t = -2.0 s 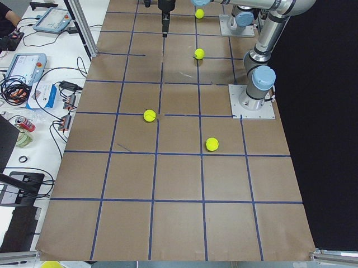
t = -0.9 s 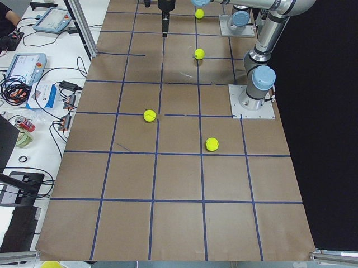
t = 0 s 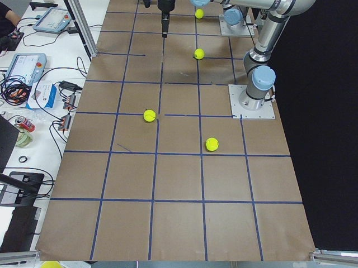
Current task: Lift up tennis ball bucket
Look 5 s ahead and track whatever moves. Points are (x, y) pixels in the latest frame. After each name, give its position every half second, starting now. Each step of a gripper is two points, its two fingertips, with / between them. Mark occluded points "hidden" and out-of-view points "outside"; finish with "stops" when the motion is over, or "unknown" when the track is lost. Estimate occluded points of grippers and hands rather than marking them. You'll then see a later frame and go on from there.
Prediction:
clear tennis ball can: hidden hidden hidden hidden (139, 1) (141, 13) (144, 34) (151, 46) (157, 56) (157, 58) (157, 60)
robot's left gripper: (165, 37)/(165, 26) (165, 37)/(165, 26) (165, 37)/(165, 26) (165, 37)/(165, 25) (165, 37)/(165, 26) (165, 37)/(165, 25) (165, 37)/(165, 26) (165, 37)/(165, 26) (165, 37)/(165, 25) (165, 38)/(165, 26) (163, 50)/(162, 37)
robot's right gripper: outside outside outside outside outside (142, 17)/(136, 14) (146, 40)/(137, 37) (157, 60)/(147, 58) (161, 63)/(149, 60) (156, 54)/(143, 50) (154, 24)/(143, 19)

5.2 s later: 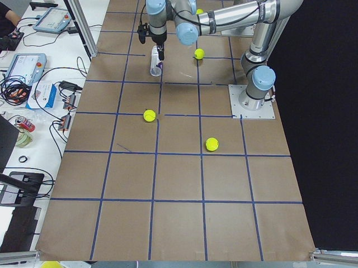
clear tennis ball can: (157, 61) (157, 61) (157, 61) (157, 61) (157, 61) (150, 52) (143, 42) (138, 36) (136, 41) (136, 45) (136, 49)
robot's left gripper: (162, 61)/(160, 48) (160, 72)/(157, 58) (158, 73)/(157, 58) (157, 75)/(156, 62) (157, 71)/(156, 60) (155, 60)/(155, 57) (147, 41)/(147, 41) (136, 30)/(136, 29) (136, 30)/(136, 30) (135, 36)/(135, 35) (138, 39)/(138, 39)
robot's right gripper: (158, 9)/(148, 4) outside outside outside outside outside stops

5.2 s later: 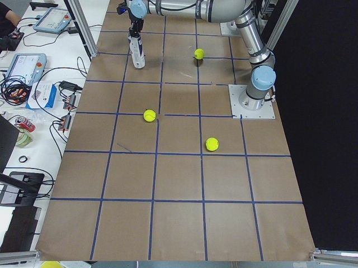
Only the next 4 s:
robot's left gripper: (138, 40)/(139, 40) (139, 42)/(141, 40) (138, 34)/(143, 28) (150, 37)/(154, 29) (162, 44)/(164, 34) (165, 42)/(165, 32) (168, 43)/(168, 33) stops

